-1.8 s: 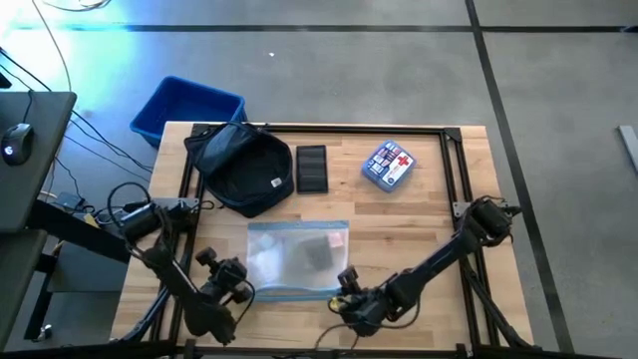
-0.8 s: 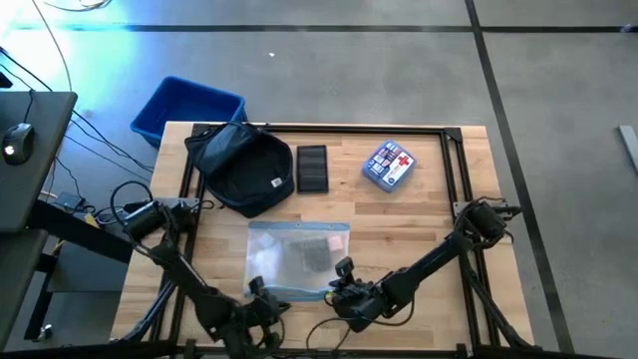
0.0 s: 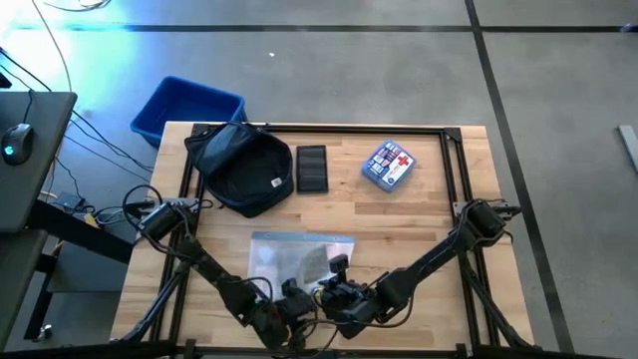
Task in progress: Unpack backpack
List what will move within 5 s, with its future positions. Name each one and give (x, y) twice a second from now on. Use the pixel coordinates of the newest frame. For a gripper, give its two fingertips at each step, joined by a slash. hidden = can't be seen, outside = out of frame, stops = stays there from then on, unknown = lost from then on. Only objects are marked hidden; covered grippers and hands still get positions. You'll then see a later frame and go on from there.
small black backpack: (241, 169) (241, 169) (241, 169) (241, 169) (241, 169) (241, 169) (241, 169) (241, 169) (241, 175) (240, 187) (239, 196)
clear zipper pouch with blue trim: (301, 271) (300, 270) (301, 269) (306, 261) (311, 253) (316, 251) (320, 253) (324, 255) (328, 258) (331, 260) (333, 262)
robot's left gripper: (317, 311)/(319, 320) (319, 305)/(322, 313) (321, 283)/(326, 293) (327, 286)/(327, 287) (275, 287)/(275, 287) (243, 296)/(243, 296) (256, 294)/(259, 301) (266, 197)/(270, 204) (267, 202)/(270, 209) (268, 238)/(270, 244) (279, 238)/(280, 245)
robot's right gripper: (318, 282)/(318, 282) (321, 271)/(321, 271) (321, 277)/(321, 277) (324, 280)/(324, 280) (348, 280)/(348, 280) (366, 265)/(366, 265) (378, 283)/(379, 277) (361, 314)/(364, 295) (361, 322)/(364, 303) (345, 335)/(345, 315) (349, 311)/(343, 295)

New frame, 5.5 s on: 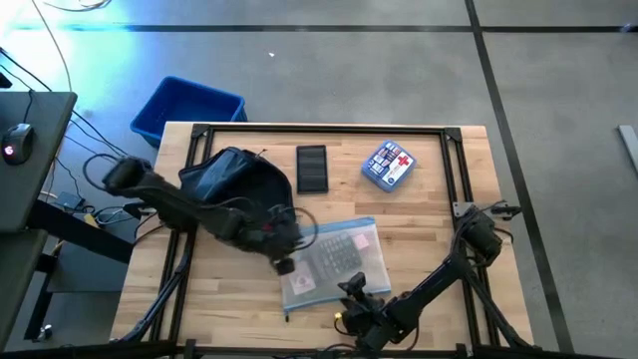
small black backpack: (240, 196) (247, 199) (250, 200) (250, 200) (250, 199) (276, 238) (301, 282) (300, 282) (299, 281) (299, 279) (301, 273)
clear zipper pouch with blue trim: (333, 262) (336, 267) (346, 272) (361, 276) (363, 273) (367, 274) (359, 270) (342, 283) (325, 297) (311, 308) (308, 310)
robot's left gripper: (304, 238)/(305, 240) (322, 252)/(322, 252) (318, 250)/(318, 250) (299, 263)/(299, 264) (285, 236)/(286, 241) (302, 276)/(302, 278) (284, 291)/(282, 296) (269, 280)/(269, 286) (277, 284)/(276, 290) (280, 278)/(277, 288) (287, 263)/(285, 271)
robot's right gripper: (341, 297)/(338, 283) (336, 284)/(333, 270) (334, 275)/(334, 273) (360, 264)/(360, 264) (367, 267)/(367, 267) (370, 264)/(370, 264) (357, 269)/(357, 269) (312, 316)/(311, 316) (311, 303)/(311, 303) (322, 330)/(322, 330) (312, 319)/(312, 319)

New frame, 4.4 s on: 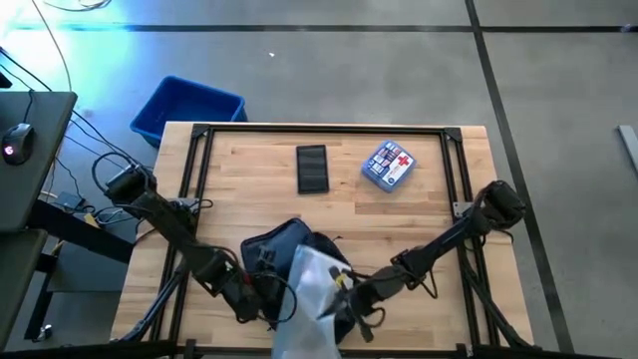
small black backpack: (298, 280) (300, 274) (303, 269) (303, 267) (302, 265) (308, 245) (319, 235) (326, 237) (330, 237) (338, 250) (349, 273)
clear zipper pouch with blue trim: (311, 307) (309, 310) (308, 312) (303, 307) (297, 300) (292, 271) (297, 253) (303, 252) (306, 251) (314, 256) (325, 266)
robot's left gripper: (282, 279)/(280, 289) (285, 267)/(283, 275) (290, 258)/(290, 259) (298, 270)/(298, 270) (296, 281)/(296, 281) (297, 322)/(297, 322) (301, 331)/(301, 331) (321, 306)/(320, 313) (326, 286)/(325, 297) (298, 278)/(298, 278) (286, 267)/(286, 267)
robot's right gripper: (318, 321)/(318, 321) (315, 324)/(315, 324) (308, 312)/(308, 312) (303, 301)/(303, 301) (304, 283)/(304, 283) (303, 259)/(303, 259) (314, 241)/(314, 241) (312, 255)/(312, 255) (315, 255)/(315, 255) (330, 273)/(330, 273) (346, 294)/(346, 294)

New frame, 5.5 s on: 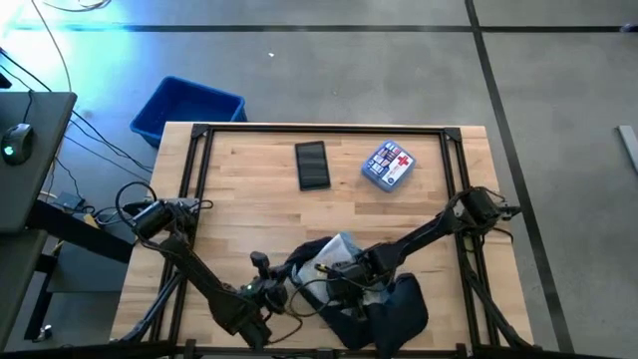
small black backpack: (359, 295) (338, 273) (339, 272) (339, 271) (340, 272) (343, 272) (345, 272) (337, 284) stops
clear zipper pouch with blue trim: (337, 276) (318, 270) (320, 271) (321, 272) (320, 270) (321, 268) (322, 266) (319, 290) stops
robot's left gripper: (292, 264)/(292, 264) (298, 300)/(298, 302) (280, 273)/(283, 281) (278, 270)/(283, 280) (273, 259)/(279, 269) (278, 244)/(283, 253) (280, 232)/(280, 233) (276, 220)/(276, 220) (284, 239)/(284, 240) (278, 244)/(281, 254) (274, 251)/(276, 260)
robot's right gripper: (344, 307)/(344, 307) (334, 283)/(334, 283) (340, 286)/(340, 286) (339, 286)/(339, 286) (337, 287)/(337, 287) (336, 289)/(336, 289) (336, 289)/(336, 289) (337, 308)/(337, 308) stops

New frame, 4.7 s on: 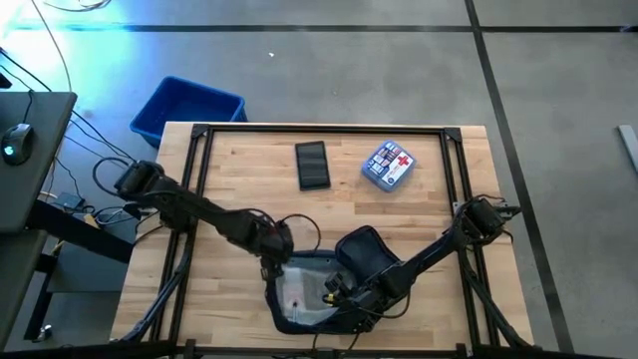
small black backpack: (333, 282) (333, 282) (333, 280) (337, 278) (331, 271) (318, 263) (309, 263) (309, 264) (309, 264) (304, 260) (292, 247)
clear zipper pouch with blue trim: (317, 290) (317, 289) (319, 284) (320, 279) (313, 271) (298, 264) (292, 265) (295, 267) (294, 267) (291, 267) (282, 259)
robot's left gripper: (275, 248)/(277, 257) (273, 252)/(275, 260) (275, 248)/(276, 250) (277, 229)/(277, 229) (279, 227)/(279, 227) (255, 226)/(255, 226) (250, 230)/(250, 230) (255, 227)/(255, 227) (254, 229)/(254, 229) (249, 230)/(249, 230) (263, 275)/(264, 276)
robot's right gripper: (334, 306)/(334, 306) (333, 305)/(333, 305) (333, 304)/(333, 304) (334, 305)/(334, 305) (334, 300)/(334, 300) (313, 269)/(312, 261) (305, 279)/(305, 266) (312, 296)/(312, 295) (317, 271)/(317, 271) (321, 276)/(321, 275) (297, 232)/(297, 231)

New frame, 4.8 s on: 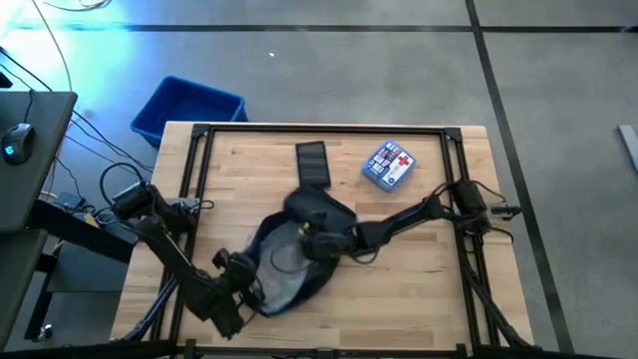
small black backpack: (297, 249) (285, 243) (272, 237) (260, 230) (253, 219) (249, 211) stops
clear zipper pouch with blue trim: (285, 262) (278, 255) (272, 247) (265, 239) (260, 229) (256, 222) stops
blue first aid kit: (389, 166) (389, 166) (389, 166) (389, 166) (389, 166) (389, 166) (381, 175) (355, 219) (349, 230) (353, 232) (348, 236)
robot's left gripper: (259, 267)/(259, 267) (265, 270)/(268, 274) (267, 266)/(269, 270) (248, 271)/(251, 275) (241, 261)/(249, 269) (252, 269)/(260, 283) (285, 237)/(295, 250) (326, 266)/(329, 282) (322, 251)/(325, 261) (325, 243)/(327, 251) (323, 238)/(325, 245)
robot's right gripper: (299, 241)/(299, 241) (316, 243)/(315, 236) (362, 311)/(359, 303) (309, 243)/(309, 236) (354, 214)/(356, 207) (403, 168)/(408, 162) (381, 183)/(385, 179) (360, 210)/(363, 204) (365, 201)/(370, 196) (360, 227)/(365, 221) (360, 244)/(363, 239)

